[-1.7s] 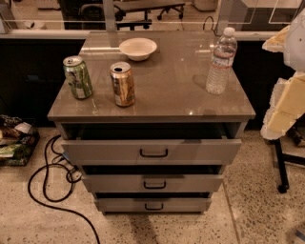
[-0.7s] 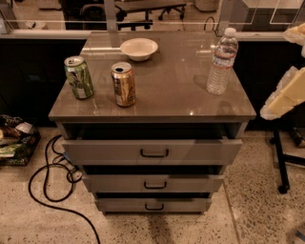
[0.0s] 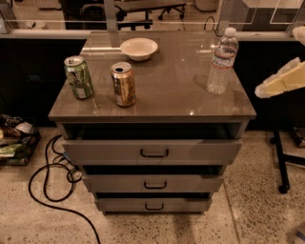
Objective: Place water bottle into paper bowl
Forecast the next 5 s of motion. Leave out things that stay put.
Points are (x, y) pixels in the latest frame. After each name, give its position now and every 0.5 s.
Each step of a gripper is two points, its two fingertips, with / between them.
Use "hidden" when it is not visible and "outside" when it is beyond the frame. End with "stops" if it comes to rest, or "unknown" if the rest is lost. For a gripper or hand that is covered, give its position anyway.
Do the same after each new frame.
clear plastic water bottle: (222, 63) (222, 63) (222, 63) (222, 63) (222, 63) (222, 63) (222, 63) (222, 63) (221, 63) (219, 63) (216, 56)
robot gripper: (257, 92)/(295, 32) (243, 88)/(276, 44) (235, 84)/(265, 46) (230, 80)/(258, 43) (225, 76)/(252, 41) (219, 75)/(244, 45) (215, 75)/(238, 48) (210, 72)/(229, 50) (206, 64)/(214, 53) (206, 62)/(212, 53) (204, 54)/(209, 46)

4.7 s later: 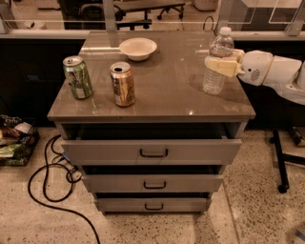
clear plastic water bottle: (219, 63) (215, 53) (211, 43) (202, 33) (186, 25) (170, 16) (159, 11) (149, 9) (141, 8) (135, 12) (133, 15)
robot gripper: (206, 61)/(212, 53) (203, 51)/(208, 43) (199, 40)/(204, 33) (191, 30)/(196, 23) (175, 20)/(180, 14) (159, 11)/(164, 5) (148, 6)/(153, 2) (139, 4)/(144, 0) (131, 3)/(136, 0) (124, 7)/(131, 3) (122, 11)/(129, 6)

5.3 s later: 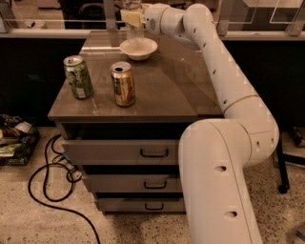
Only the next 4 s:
clear plastic water bottle: (134, 19) (134, 24) (134, 26) (135, 27) (137, 29) stops
robot gripper: (122, 15)/(129, 9) (122, 22)/(129, 16) (123, 26)/(129, 19) (124, 27)/(131, 20) (126, 29)/(132, 22) (127, 30)/(134, 24) (128, 31)/(135, 25) (127, 32)/(135, 24) (124, 34)/(137, 23)

